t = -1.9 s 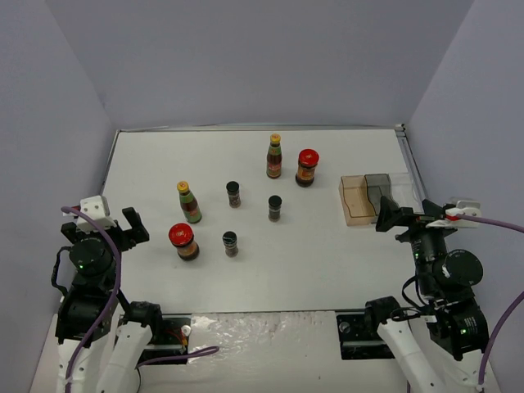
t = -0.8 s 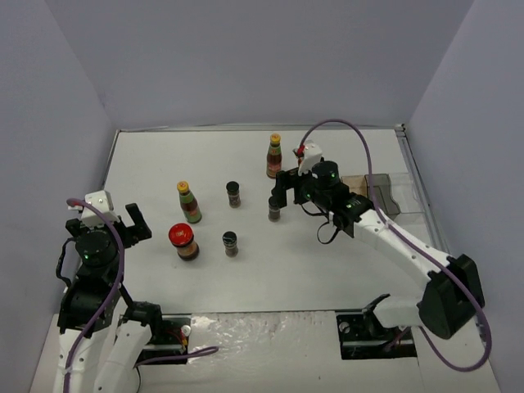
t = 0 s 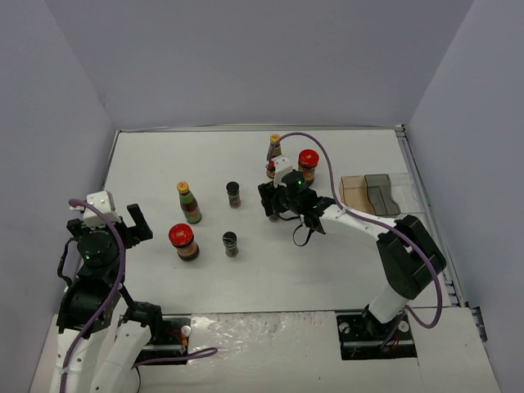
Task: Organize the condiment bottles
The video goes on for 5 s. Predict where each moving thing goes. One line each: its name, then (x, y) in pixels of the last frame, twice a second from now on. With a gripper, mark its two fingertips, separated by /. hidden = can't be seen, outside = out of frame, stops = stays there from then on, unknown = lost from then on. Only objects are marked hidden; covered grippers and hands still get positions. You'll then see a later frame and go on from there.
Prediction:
black-capped spice shaker: (274, 208) (279, 204) hidden hidden hidden hidden hidden hidden (402, 179) stops
robot's right gripper: (263, 202)/(280, 194) (272, 204)/(281, 200) (355, 157)/(365, 159) (403, 166)/(412, 171) (407, 166)/(416, 171) (406, 171)/(414, 176) (402, 171)/(410, 175) (395, 165)/(414, 175) (322, 150)/(351, 148) (241, 233)/(258, 211) (223, 249)/(236, 227)

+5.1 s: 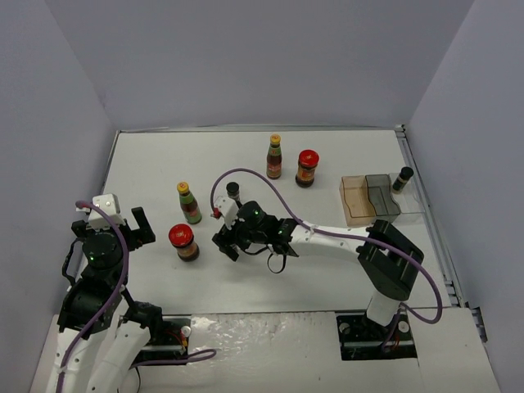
black-capped spice shaker: (231, 244) (246, 231) (312, 195) (394, 184) hidden hidden hidden hidden (405, 189) stops
robot's right gripper: (221, 249)/(233, 228) (232, 240)/(238, 232) (341, 169)/(352, 169) (400, 178)/(409, 184) (412, 177)/(421, 182) (408, 179)/(416, 184) (404, 179)/(414, 185) (388, 162)/(412, 173) (283, 157)/(309, 148) (232, 185)/(249, 168) (218, 193)/(231, 177)

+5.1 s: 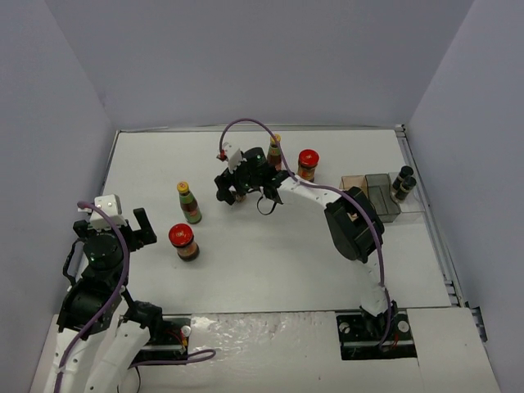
black-capped spice shaker: (232, 196) (230, 201) (231, 201) (233, 203) (239, 206) (247, 209) (256, 211) (257, 212) (257, 211) (256, 210) hidden
robot's left gripper: (111, 223)/(146, 216) (111, 223)/(146, 216) (113, 222)/(148, 216) (115, 222)/(150, 216) (143, 212)/(175, 210) (194, 207)/(218, 202) (234, 201)/(258, 197) (244, 201)/(263, 198) (255, 198)/(264, 196) (252, 196)/(261, 195) (246, 193)/(256, 194)
robot's right gripper: (218, 194)/(231, 178) (231, 202)/(243, 186) (229, 196)/(233, 178) (233, 212)/(235, 196) (248, 226)/(250, 219) (253, 226)/(257, 219) (250, 218)/(255, 211) (254, 216)/(259, 209) (256, 216)/(261, 210) (255, 225)/(274, 204) (278, 234)/(300, 215)

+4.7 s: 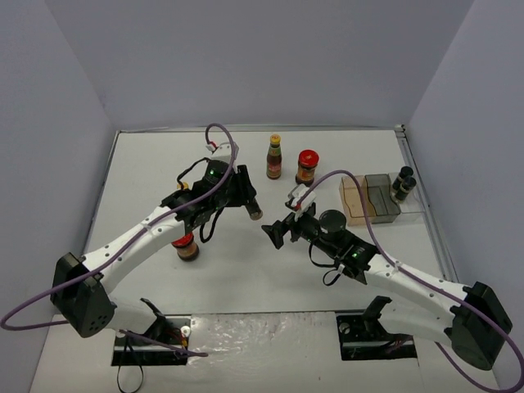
black-capped spice shaker: (253, 207) hidden hidden hidden (257, 205) (257, 205) (257, 205) (257, 205) (317, 186) hidden hidden
robot's left gripper: (247, 191)/(256, 191) (249, 193)/(258, 195) (256, 196)/(265, 198) (251, 196)/(271, 201) (243, 181)/(271, 186) (177, 173)/(210, 171) (137, 202)/(172, 199) (128, 208)/(161, 202) (124, 211)/(157, 205) (125, 211)/(159, 205) (128, 210)/(162, 205)
robot's right gripper: (263, 226)/(283, 205) (286, 237)/(309, 219) (288, 239)/(311, 221) (288, 239)/(311, 222) (282, 232)/(306, 215) (257, 211)/(279, 193) (240, 208)/(259, 193) (247, 206)/(256, 200) (297, 184)/(307, 182) (394, 179)/(403, 184) (409, 183)/(419, 189)

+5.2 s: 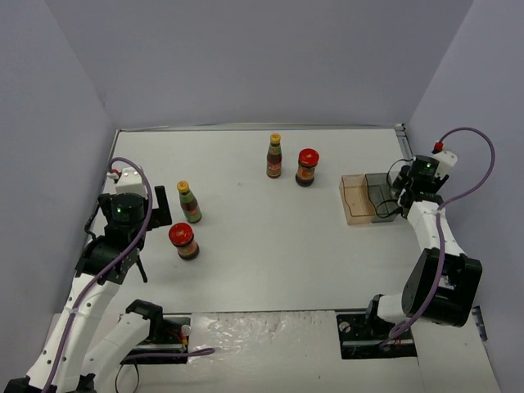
red-lidded sauce jar: (307, 168) (307, 168) (307, 168) (307, 168) (307, 168) (307, 168) (307, 168) (307, 169) (309, 172) (322, 164) (359, 174)
robot's right gripper: (412, 184)/(421, 190) (408, 191)/(416, 196) (403, 195)/(415, 203) (391, 171)/(417, 182) (321, 156)/(346, 149) (291, 159)/(311, 148) (292, 162)/(310, 152) (294, 169)/(309, 161) (297, 173)/(310, 166) (316, 160)/(333, 154) (367, 170)/(385, 173)

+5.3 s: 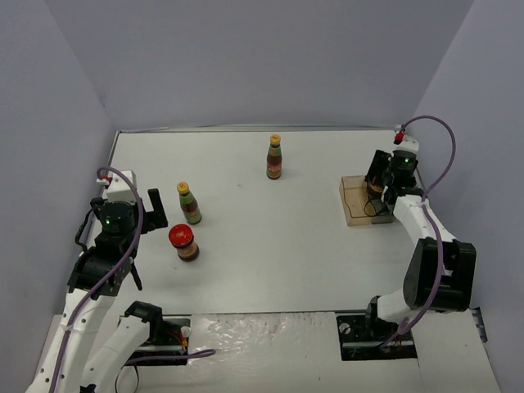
red-lidded sauce jar: (184, 242) (184, 242) (184, 242) (184, 242) (184, 242) (184, 242) (211, 226) (250, 205) (268, 200) stops
robot's left gripper: (125, 209)/(159, 204) (125, 209)/(159, 204) (130, 210)/(163, 205) (153, 225)/(184, 222) (169, 241)/(198, 236) (171, 245)/(197, 241) (192, 246)/(211, 245) (248, 203)/(266, 205) (260, 197)/(283, 202) (238, 171)/(267, 176) (130, 190)/(166, 185)
robot's right gripper: (374, 171)/(391, 176) (374, 174)/(391, 179) (367, 167)/(392, 174) (344, 154)/(374, 155) (336, 172)/(364, 172) (336, 175)/(363, 175) (336, 175)/(364, 174) (337, 178)/(365, 176) (334, 186)/(361, 184) (316, 189)/(343, 182) (268, 202)/(288, 186)

